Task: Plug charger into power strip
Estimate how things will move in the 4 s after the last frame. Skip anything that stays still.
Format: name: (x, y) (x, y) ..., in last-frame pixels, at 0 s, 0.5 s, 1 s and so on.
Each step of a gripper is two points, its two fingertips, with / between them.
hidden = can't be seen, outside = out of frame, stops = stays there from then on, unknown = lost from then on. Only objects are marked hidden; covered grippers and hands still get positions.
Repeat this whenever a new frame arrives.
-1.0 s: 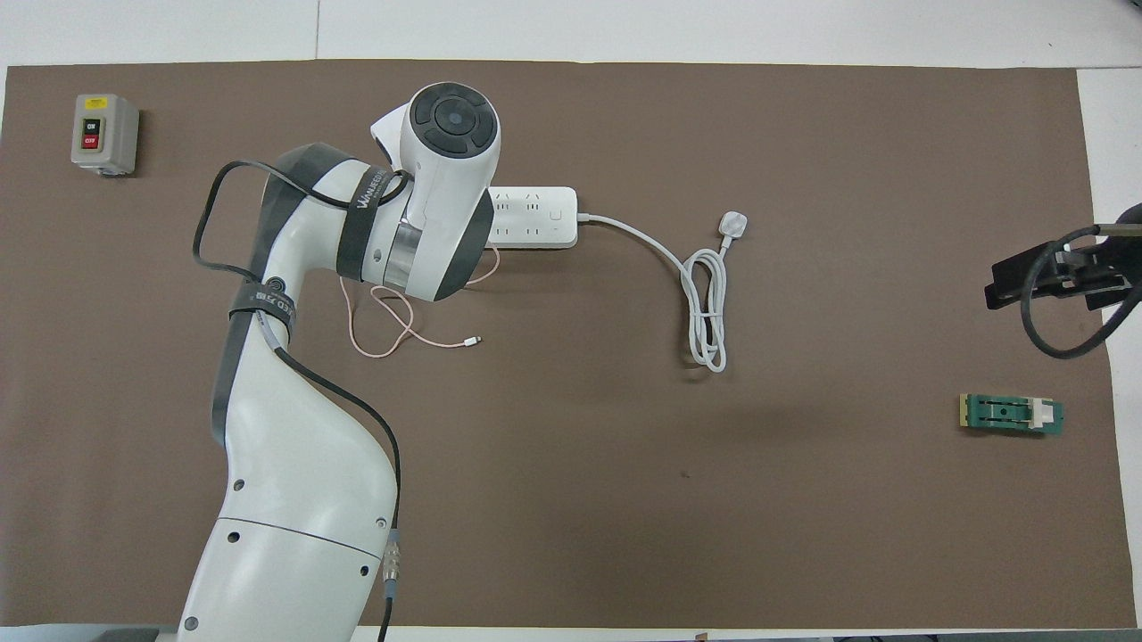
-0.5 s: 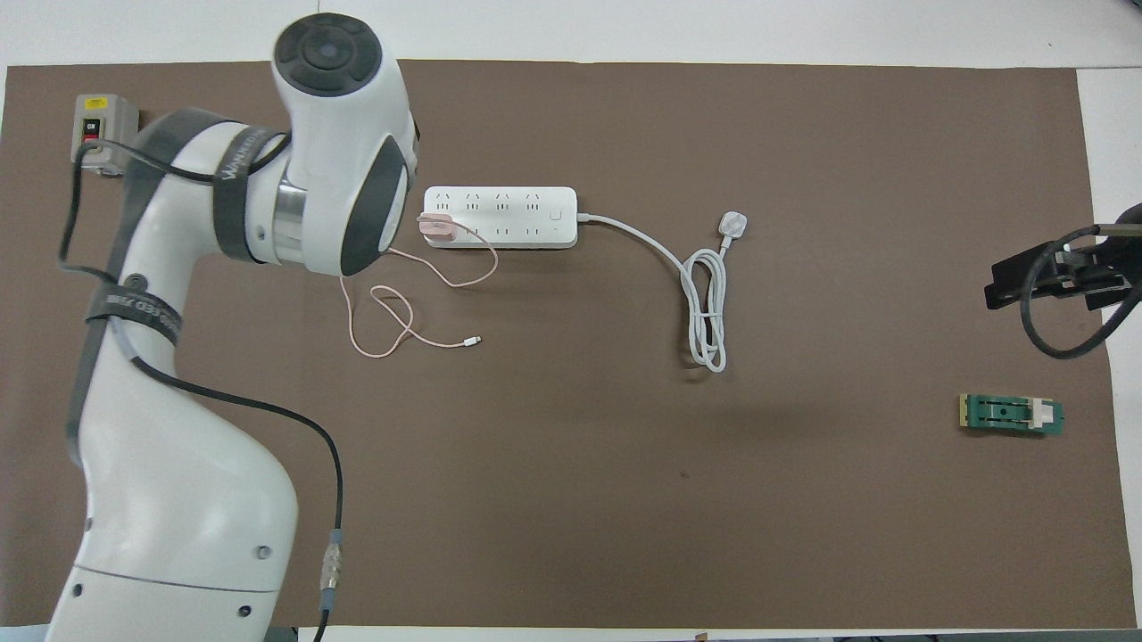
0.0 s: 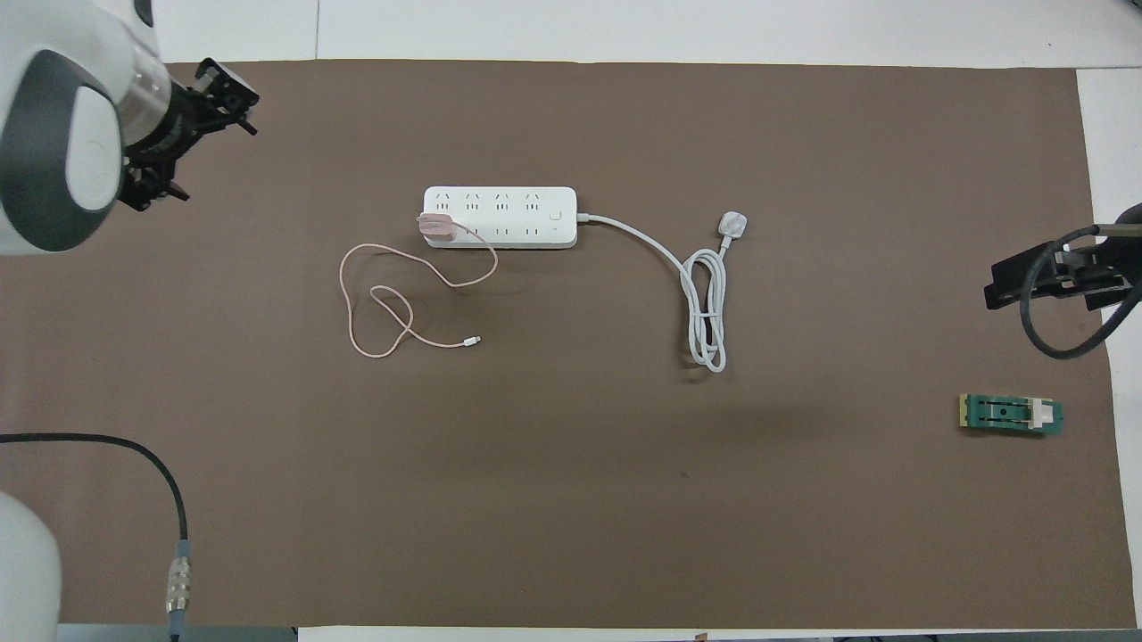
robot's left gripper: (248, 132)/(189, 193) (48, 156)/outside outside outside (50, 268)/outside (123, 269)/(27, 288) (118, 255)/(19, 265) (132, 288)/(33, 294) (133, 291)/(34, 299)

